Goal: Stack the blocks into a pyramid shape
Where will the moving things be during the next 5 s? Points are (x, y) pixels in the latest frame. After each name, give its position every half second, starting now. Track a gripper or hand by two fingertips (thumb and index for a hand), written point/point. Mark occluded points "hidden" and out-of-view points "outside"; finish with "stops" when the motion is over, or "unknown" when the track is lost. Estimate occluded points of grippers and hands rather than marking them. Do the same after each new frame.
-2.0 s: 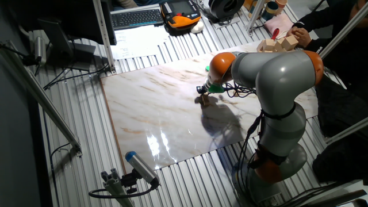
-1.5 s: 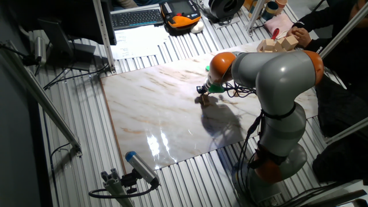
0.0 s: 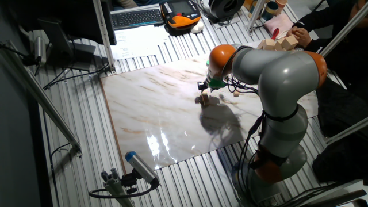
small wooden cube: (236, 93) (236, 93) (236, 93) (236, 93) (236, 93) (236, 93) (236, 93) (236, 93) (235, 93) (230, 90) (223, 89)
gripper: (202, 90)/(210, 90) (206, 87)/(214, 87) (213, 86)/(221, 86) (222, 88)/(230, 88) (229, 89)/(236, 89) (231, 90)/(239, 90) (232, 92)/(240, 91) (233, 92)/(237, 92) (232, 92)/(236, 91) (227, 88)/(231, 88) (219, 88)/(224, 88)

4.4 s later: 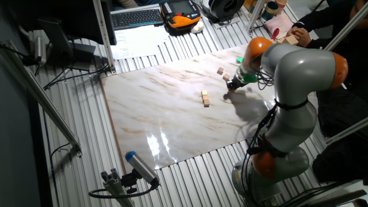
small wooden cube: (232, 90) (224, 89) (216, 90) (214, 91) (212, 92) (210, 93) (208, 96) (206, 98) stops
gripper: (228, 89)/(233, 89) (220, 88)/(225, 88) (213, 88)/(217, 88) (211, 89)/(215, 89) (211, 90)/(215, 89) (206, 93)/(211, 92) (205, 95)/(210, 95) stops

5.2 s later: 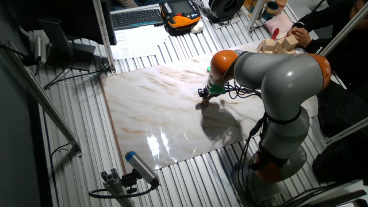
gripper: (203, 97)/(208, 97) (203, 97)/(208, 97) (203, 97)/(208, 97) (203, 97)/(208, 97) (203, 97)/(208, 97) (202, 96)/(210, 97) (204, 92)/(212, 93) (205, 85)/(213, 84) (206, 82)/(214, 82) (208, 82)/(212, 82) (209, 82)/(211, 83)

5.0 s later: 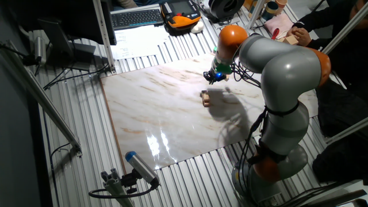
gripper: (209, 82)/(211, 83) (209, 82)/(211, 82) (211, 75)/(216, 75) (218, 74)/(222, 74) (225, 74)/(229, 74) (224, 74)/(229, 75) stops

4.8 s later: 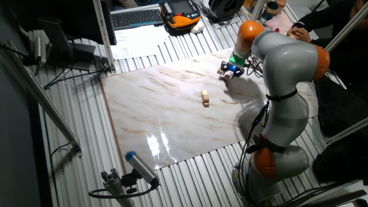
small wooden cube: (226, 77) (226, 77) (225, 77) (223, 78) (218, 79) (211, 83) (206, 86) (206, 86) (205, 88) (205, 90) (205, 91)
gripper: (223, 74)/(230, 77) (222, 75)/(230, 78) (224, 76)/(228, 78) (222, 76)/(226, 77) (216, 76)/(221, 77) (210, 81)/(214, 81) (205, 84)/(209, 84) (205, 84)/(209, 84) (203, 86)/(208, 85) (203, 88)/(208, 88) (203, 90)/(207, 90)

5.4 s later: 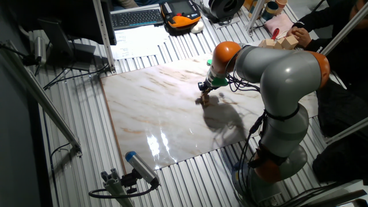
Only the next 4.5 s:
hand on the right: (297, 29)/(292, 32) (297, 29)/(292, 32) (297, 29)/(292, 32) (297, 29)/(292, 32) (297, 29)/(292, 32) (297, 29)/(292, 32) (297, 29)/(292, 32) (302, 28)/(298, 31) (327, 23)/(326, 22) (352, 18)/(354, 14)
gripper: (202, 91)/(207, 91) (203, 91)/(208, 91) (203, 92)/(207, 92) (202, 92)/(207, 92) (203, 92)/(207, 92) (202, 92)/(207, 92) (201, 93)/(208, 93) (201, 91)/(209, 91) (202, 86)/(210, 86) (203, 80)/(211, 81)

